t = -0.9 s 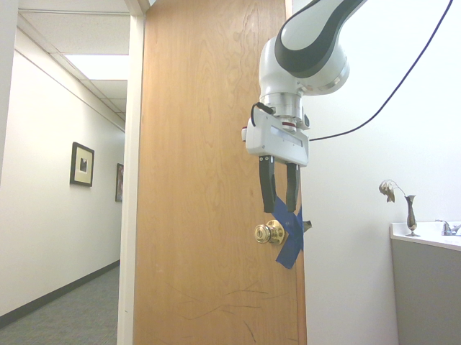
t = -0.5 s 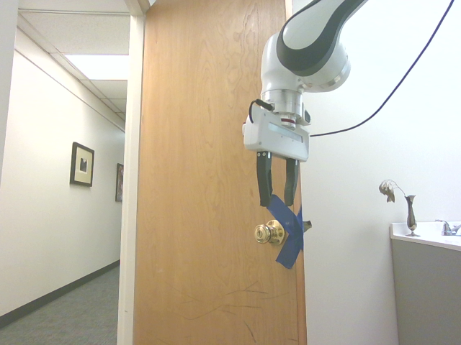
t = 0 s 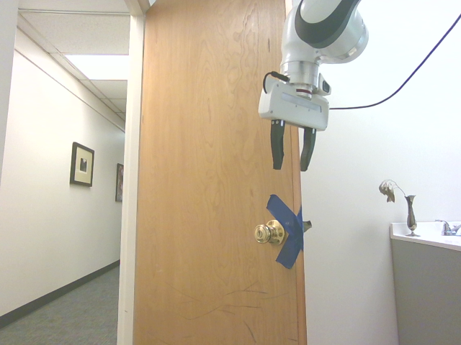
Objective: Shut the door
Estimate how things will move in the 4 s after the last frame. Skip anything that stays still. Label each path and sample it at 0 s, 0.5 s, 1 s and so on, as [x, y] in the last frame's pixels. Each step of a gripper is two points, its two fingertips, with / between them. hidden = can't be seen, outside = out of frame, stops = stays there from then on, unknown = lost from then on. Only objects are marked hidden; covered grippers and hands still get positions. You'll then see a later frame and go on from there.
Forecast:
wooden door: [219, 176] [219, 176] [219, 176] [212, 176] [176, 176] [141, 176] [117, 176] [101, 177] [85, 178]
robot gripper: [277, 169]/[303, 170] [298, 168]/[325, 170] [319, 167]/[347, 169] [323, 169]/[352, 170] [261, 179]/[289, 180] [198, 189]/[226, 191] [155, 188]/[184, 189] [125, 178]/[156, 181] [94, 169]/[128, 172]

